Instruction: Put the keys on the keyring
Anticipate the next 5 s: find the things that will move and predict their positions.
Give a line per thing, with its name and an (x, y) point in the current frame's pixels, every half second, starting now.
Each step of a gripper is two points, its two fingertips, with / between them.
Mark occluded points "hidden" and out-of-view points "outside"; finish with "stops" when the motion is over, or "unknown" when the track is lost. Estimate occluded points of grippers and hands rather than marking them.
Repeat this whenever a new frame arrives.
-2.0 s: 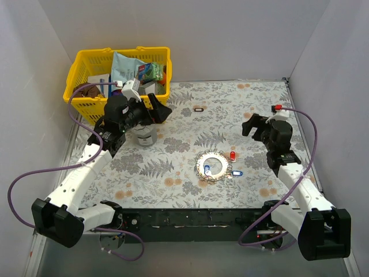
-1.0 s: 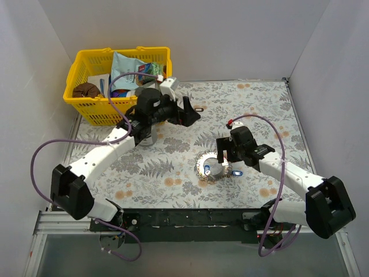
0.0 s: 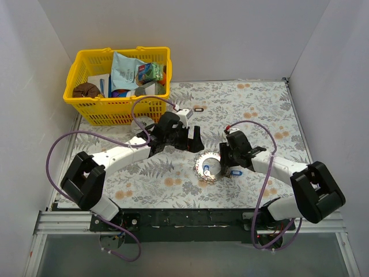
robot's left gripper: (187, 143)/(204, 147) (183, 151)/(201, 151) (187, 159)/(203, 159) (190, 162)/(205, 161) (190, 161)/(204, 160) (179, 155)/(196, 155) (180, 152)/(196, 152) (180, 155)/(197, 155) stops
robot's right gripper: (220, 163)/(229, 162) (216, 159)/(225, 157) (217, 157)/(228, 155) (220, 168)/(230, 166) (217, 167)/(222, 165) (214, 162)/(222, 159) (212, 164)/(213, 163) (208, 175)/(208, 175) (216, 170)/(216, 170) (216, 163)/(216, 163) (216, 169)/(222, 165)

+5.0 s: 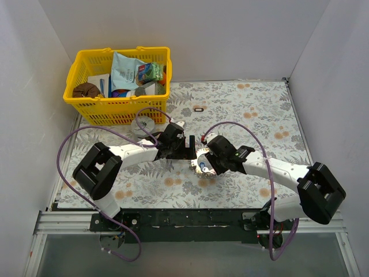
metal keyring disc with red and blue tags: (205, 163) (205, 162) (205, 160) (201, 165) (198, 167) (198, 167) (198, 167) (198, 167) (198, 167) (199, 165) (199, 163)
robot's left gripper: (180, 157)/(196, 157) (180, 157)/(197, 157) (180, 157)/(197, 157) (180, 157)/(197, 157) (180, 156)/(197, 157) (180, 156)/(197, 156) (186, 157)/(201, 158) (184, 152)/(199, 153) (181, 154)/(192, 156) (185, 155)/(188, 155) (184, 156)/(185, 156)
robot's right gripper: (216, 169)/(222, 165) (217, 173)/(221, 170) (219, 171)/(219, 171) (211, 169)/(211, 169) (211, 170)/(218, 167) (212, 166)/(218, 164) (212, 169)/(216, 168) (213, 171)/(217, 170) (212, 175)/(216, 175) (216, 173)/(216, 173) (214, 167)/(215, 167)

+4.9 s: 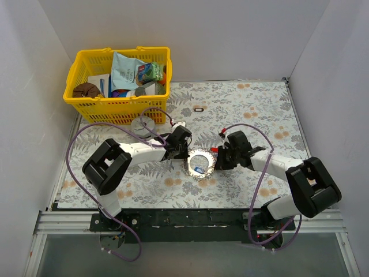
robot's left gripper: (184, 155)/(186, 155) (180, 162)/(182, 161) (181, 172)/(187, 171) (175, 167)/(189, 166) (175, 155)/(188, 155) (184, 158)/(190, 158) (186, 164)/(190, 163) (185, 168)/(189, 167) (180, 160)/(191, 159) (180, 147)/(192, 146) (180, 148)/(192, 146)
robot's right gripper: (215, 168)/(215, 168) (213, 161)/(214, 161) (213, 158)/(214, 158) (215, 156)/(218, 155) (210, 156)/(219, 153) (207, 158)/(216, 155) (207, 158)/(216, 155) (209, 156)/(217, 153) (208, 155)/(219, 151) (209, 164)/(215, 161) (212, 161)/(217, 159)

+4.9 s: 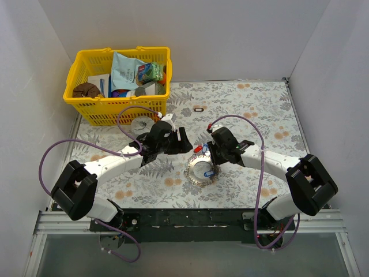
metal keyring disc with red and blue tags: (202, 170) (202, 170) (201, 170) (202, 168) (201, 166) (199, 167) stops
robot's left gripper: (180, 148)/(192, 146) (180, 148)/(193, 147) (180, 148)/(192, 147) (177, 148)/(191, 147) (175, 147)/(188, 146) (179, 140)/(193, 142) (189, 142)/(199, 151) (192, 146)/(198, 153) (191, 149)/(198, 154) (194, 151)/(200, 157) (195, 152)/(198, 154)
robot's right gripper: (212, 161)/(217, 159) (213, 162)/(216, 160) (214, 162)/(215, 162) (214, 160)/(214, 160) (211, 154)/(211, 154) (205, 153)/(205, 153) (200, 155)/(200, 155) stops

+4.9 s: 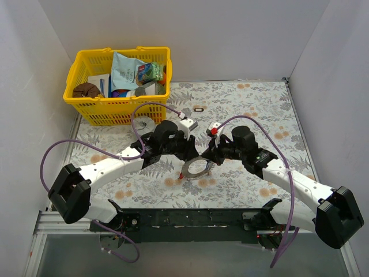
robot's left gripper: (195, 152)/(198, 154) (195, 153)/(196, 153) (193, 150)/(197, 152) (187, 140)/(194, 147) (186, 150)/(190, 160) (190, 149)/(193, 159) (192, 154)/(194, 159) (193, 156)/(194, 159) (194, 158)/(195, 160) (194, 159)/(195, 160) (192, 159)/(192, 160)
robot's right gripper: (202, 154)/(202, 154) (202, 154)/(202, 154) (201, 154)/(201, 154) (200, 156)/(200, 156) (199, 158)/(199, 158) (198, 159)/(198, 159) (197, 159)/(197, 159) (197, 158)/(197, 158) (196, 159)/(196, 159) (196, 160)/(198, 153) (203, 155)/(210, 138)

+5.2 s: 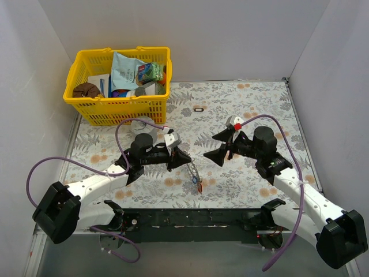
metal keyring disc with red and blue tags: (193, 168) (189, 163) (186, 163) (186, 165) (183, 163) (181, 161) (180, 160) (180, 160) (179, 158) (179, 159) (179, 161)
key with black tag: (198, 110) (198, 110) (198, 110) (198, 110) (198, 110) (198, 110) (198, 110) (198, 116) (199, 128) (200, 135) (201, 143)
robot's left gripper: (191, 159)/(192, 160) (189, 155)/(189, 156) (186, 153)/(187, 154) (187, 159)/(187, 160) (182, 153)/(182, 154) (179, 149)/(180, 150) stops
robot's right gripper: (204, 153)/(212, 137) (205, 148)/(216, 135) (204, 130)/(217, 120) (196, 111)/(209, 104) (193, 102)/(206, 98) (192, 104)/(198, 103) (193, 107)/(197, 107) (195, 112)/(197, 112) (199, 125)/(201, 125) (201, 141)/(202, 140) (202, 140)/(205, 139)

